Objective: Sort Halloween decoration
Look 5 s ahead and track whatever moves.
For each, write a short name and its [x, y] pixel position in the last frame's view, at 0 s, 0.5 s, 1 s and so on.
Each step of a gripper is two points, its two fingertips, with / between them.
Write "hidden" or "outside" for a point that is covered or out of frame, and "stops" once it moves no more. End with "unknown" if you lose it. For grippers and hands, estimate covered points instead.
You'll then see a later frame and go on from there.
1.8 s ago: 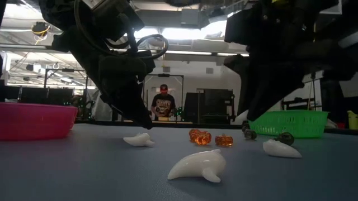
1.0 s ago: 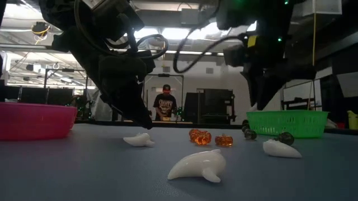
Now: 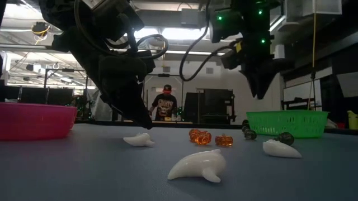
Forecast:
robot's left gripper: [148, 129]/[152, 128] [148, 129]/[152, 128] [148, 129]/[152, 128] [148, 129]/[152, 128] [149, 128]/[152, 128] [156, 123]/[160, 121] stops
robot's right gripper: [260, 99]/[257, 98] [269, 100]/[265, 99] [269, 100]/[264, 99] [265, 98]/[257, 95] [223, 79]/[221, 79] [216, 99]/[215, 99] [228, 120]/[227, 120] [240, 130]/[238, 128] [250, 134]/[247, 132] stops

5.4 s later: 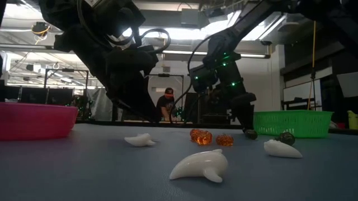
small black pumpkin: [247, 129] [222, 122] [196, 116] [168, 106] [130, 81] [93, 56] [66, 67] hidden hidden hidden hidden
robot's left gripper: [156, 123]/[160, 122] [156, 123]/[160, 122] [159, 108]/[163, 104] [139, 66]/[140, 57] [121, 3]/outside outside outside outside outside outside outside
robot's right gripper: [250, 136]/[249, 135] [239, 131]/[238, 130] [201, 119]/[201, 120] [164, 106]/[165, 107] [121, 67]/[122, 68] [93, 55]/[96, 57] [67, 65]/[72, 68] [64, 78]/[71, 81] [71, 87]/[81, 91] [135, 59]/[136, 62] [195, 22]/[192, 30]

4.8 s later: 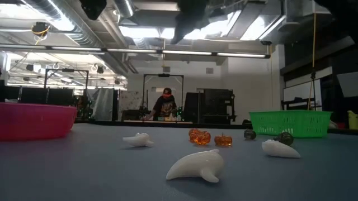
robot's left gripper: outside outside [170, 8]/outside [184, 74]/[185, 63] [165, 106]/[164, 102] [155, 127]/[152, 127] [148, 144]/[144, 147] [146, 153]/[141, 157] [145, 154]/[141, 157] [147, 153]/[144, 156] [148, 152]/[145, 155]
robot's right gripper: [175, 38]/[173, 44] [229, 24]/[223, 32] [257, 47]/[250, 54] [258, 63]/[251, 68] stops

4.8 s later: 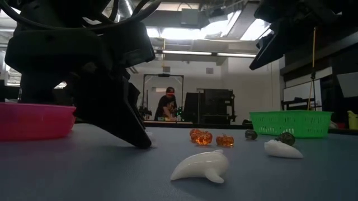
white ghost figurine: [141, 139] [145, 139] [149, 139] [153, 138] [154, 138] [155, 131] [139, 79] [139, 41] [153, 37] hidden hidden
robot's left gripper: [147, 152]/[145, 155] [148, 152]/[146, 154] [150, 151]/[148, 153] [158, 145]/[157, 146] [158, 145]/[157, 145] [160, 137]/[159, 137] [149, 79]/[148, 77] [141, 42]/[140, 40] [165, 37]/[166, 35] [201, 32]/[203, 30] [223, 42]/[225, 41]
robot's right gripper: [258, 63]/[251, 68] [258, 63]/[251, 68] [258, 63]/[251, 68] [258, 63]/[251, 68] [258, 63]/[251, 68] [258, 63]/[251, 68] [258, 63]/[251, 68] [258, 63]/[251, 68] [249, 43]/[242, 50] [247, 27]/[242, 33] outside/[239, 4]

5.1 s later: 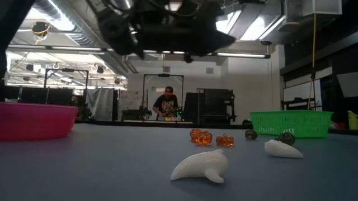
robot's left gripper: [233, 41]/[235, 39] [270, 54]/[272, 53] [285, 85]/[287, 84] [282, 87]/[286, 86] [279, 88]/[289, 85] [296, 77]/[307, 72] [309, 88]/[320, 88] [285, 95]/[293, 94] [255, 98]/[258, 95] [242, 102]/[242, 100] [225, 145]/[224, 149]
robot's right gripper: outside/[239, 2] outside/[239, 2] outside/[239, 3] outside/[239, 3] outside/[239, 3] outside/[239, 3] outside/[240, 4] outside outside stops

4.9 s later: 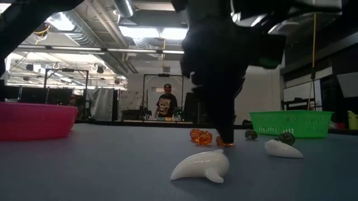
small orange pumpkin: [224, 141] [224, 141] [225, 141] [225, 141] [200, 113] [175, 85] [121, 67] [66, 81] [51, 97] hidden hidden
robot's left gripper: [229, 138]/[229, 142] [224, 149]/[223, 154] [223, 151]/[223, 154] [227, 143]/[226, 145] [213, 104]/[212, 103] [171, 87]/[167, 85] [124, 63]/[119, 61] [58, 85]/[53, 86] [53, 94]/[47, 95] [51, 93]/[42, 96] [58, 94]/[46, 97]
robot's right gripper: outside outside outside outside outside outside outside outside outside outside [258, 7]/[250, 15]

